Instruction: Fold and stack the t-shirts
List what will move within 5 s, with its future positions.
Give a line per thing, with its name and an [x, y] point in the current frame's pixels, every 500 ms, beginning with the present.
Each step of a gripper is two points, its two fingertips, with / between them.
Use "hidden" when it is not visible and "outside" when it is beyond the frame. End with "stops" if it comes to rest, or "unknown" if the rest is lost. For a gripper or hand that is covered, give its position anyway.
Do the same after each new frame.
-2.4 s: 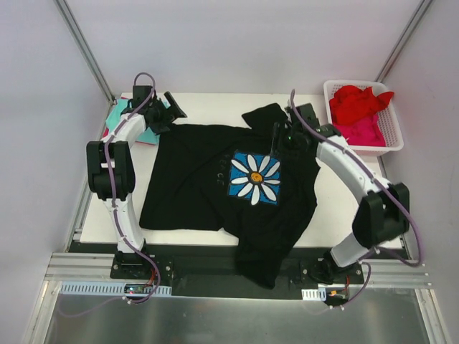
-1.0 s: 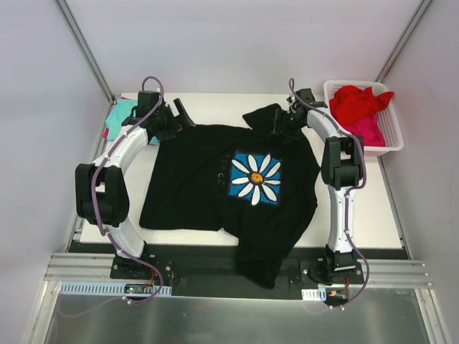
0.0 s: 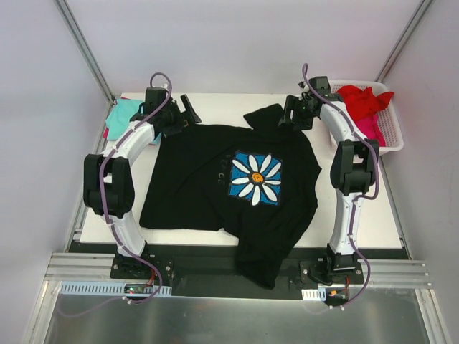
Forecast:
black t-shirt with daisy print: [237, 186] [237, 186] [237, 186] [237, 186] [237, 187] [239, 187] [240, 188] [247, 189] [251, 190] stops
robot's left gripper: [182, 129]/[201, 120] [194, 159]/[213, 151] [195, 169]/[215, 163] [192, 173]/[212, 166] [191, 170]/[211, 164] [190, 170]/[211, 164] [190, 170]/[210, 164] [189, 169]/[209, 163] [187, 162]/[208, 157] [196, 122]/[217, 117] [203, 138]/[219, 129]
robot's right gripper: [279, 125]/[293, 129] [275, 165]/[288, 171] [275, 180]/[288, 184] [302, 184]/[317, 189] [307, 200]/[322, 205] [312, 198]/[320, 201] [321, 196]/[321, 196] [333, 197]/[333, 197] [331, 184]/[339, 187] [298, 138]/[307, 143] [272, 140]/[278, 145]

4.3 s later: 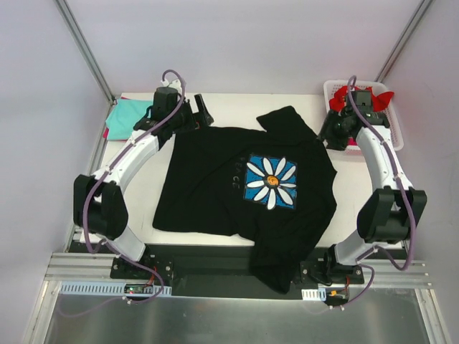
black t-shirt with daisy print: [252, 190] [252, 190] [252, 191] [252, 204] [252, 213] stops
robot's left gripper: [191, 124]/[213, 120] [205, 134]/[222, 127] [199, 149]/[216, 141] [189, 169]/[210, 164] [193, 198]/[216, 197] [197, 148]/[223, 146] [198, 142]/[222, 140] [197, 148]/[220, 146] stops
robot's right gripper: [316, 142]/[326, 147] [274, 140]/[281, 145] [274, 159]/[283, 164] [275, 184]/[287, 185] [274, 218]/[288, 215] [277, 170]/[293, 169] [303, 147]/[314, 149] [303, 141]/[314, 143] [304, 140]/[314, 142] [302, 138]/[311, 141] [302, 141]/[303, 142]

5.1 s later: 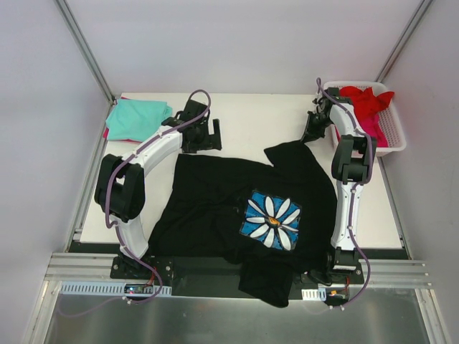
black t-shirt with daisy print: [252, 215] [252, 214] [252, 214] [252, 214] [252, 214] [251, 208] [249, 201] [247, 183] [245, 159] [243, 134] [221, 170]
robot's left gripper: [197, 151]/[220, 148] [181, 150]/[203, 144] [174, 153]/[195, 146] [173, 153]/[193, 146] [178, 155]/[195, 149] [187, 154]/[187, 153] [185, 137]/[185, 137] [165, 75]/[165, 75] [149, 62]/[150, 62] [132, 56]/[132, 56] [63, 111]/[64, 111]
robot's right gripper: [302, 142]/[302, 142] [304, 147]/[304, 147] [307, 134]/[307, 134] [306, 139]/[306, 139] [307, 139]/[307, 139] [307, 142]/[307, 142] [308, 126]/[308, 126] [322, 85]/[322, 85] [330, 51]/[330, 51] [343, 45]/[343, 45] [361, 106]/[361, 106]

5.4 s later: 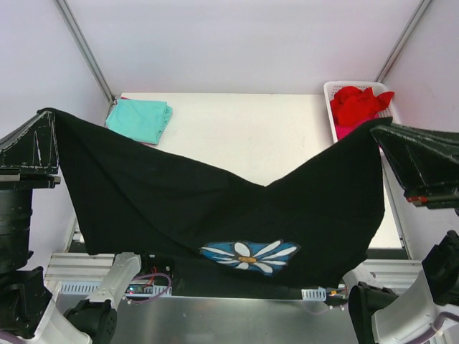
black t-shirt with daisy print: [224, 215] [245, 152] [265, 89] [251, 86] [245, 151] [244, 170] [245, 164] [252, 91] [240, 107] [216, 197] [232, 145]
robot's left gripper: [48, 104]/[49, 104] [122, 43]/[123, 43] [159, 31]/[159, 30] [144, 45]/[144, 44] [179, 191]/[179, 191] [175, 197]/[175, 197] [181, 159]/[182, 159] [186, 9]/[186, 9] [100, 45]/[101, 45] [75, 63]/[76, 63] [81, 64]/[82, 64]
robot's right gripper: [377, 112]/[377, 112] [365, 19]/[365, 19] [360, 8]/[360, 8] [348, 59]/[348, 59] [296, 209]/[296, 209] [300, 220]/[300, 220] [298, 173]/[298, 173] [319, 23]/[319, 23] [376, 54]/[376, 54] [382, 60]/[382, 60] [394, 51]/[394, 51]

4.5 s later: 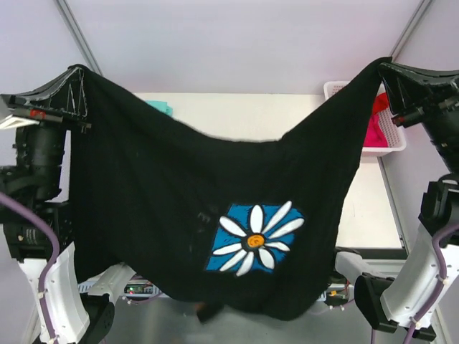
black t-shirt with daisy print: [214, 204] [234, 140] [244, 117] [257, 140] [272, 147] [270, 108] [268, 70] [267, 114] [270, 149] [258, 140] [259, 83]
robot's left gripper: [76, 63]/[77, 63] [82, 64]/[83, 64] [96, 57]/[97, 57] [81, 96]/[82, 95] [89, 111]/[90, 111] [121, 51]/[122, 51] [125, 48]/[126, 48] [115, 88]/[116, 88] [93, 76]/[93, 76] [139, 66]/[140, 66] [154, 36]/[154, 36]
robot's right gripper: [383, 60]/[383, 60] [394, 50]/[394, 50] [388, 42]/[388, 42] [411, 43]/[411, 43] [402, 21]/[402, 21] outside outside [382, 35]/[382, 35] [414, 15]/[414, 15] outside outside

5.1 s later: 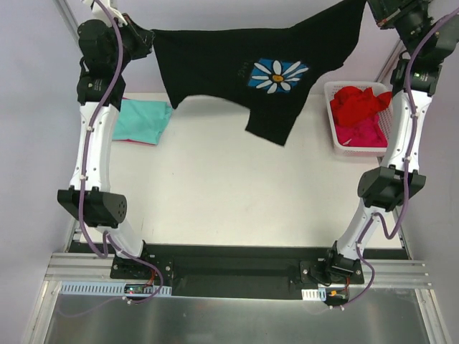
black t-shirt with daisy print: [260, 67] [251, 104] [244, 146] [245, 148] [261, 113] [284, 100] [284, 115] [273, 148] [258, 174] [266, 105] [262, 69]
robot's left gripper: [152, 31]/[153, 31] [153, 82]/[154, 82] [160, 145]/[160, 145] [166, 143]/[167, 143] [156, 29]/[157, 29] [149, 68]/[150, 68] [120, 85]/[121, 85] [94, 99]/[95, 99] [127, 65]/[127, 65] [165, 41]/[165, 41] [141, 40]/[141, 40]
robot's right gripper: outside [332, 68]/[332, 68] [308, 155]/[308, 155] [306, 160]/[306, 160] [350, 8]/[350, 8] outside outside [438, 75]/[438, 75] outside outside [356, 16]/[356, 16]

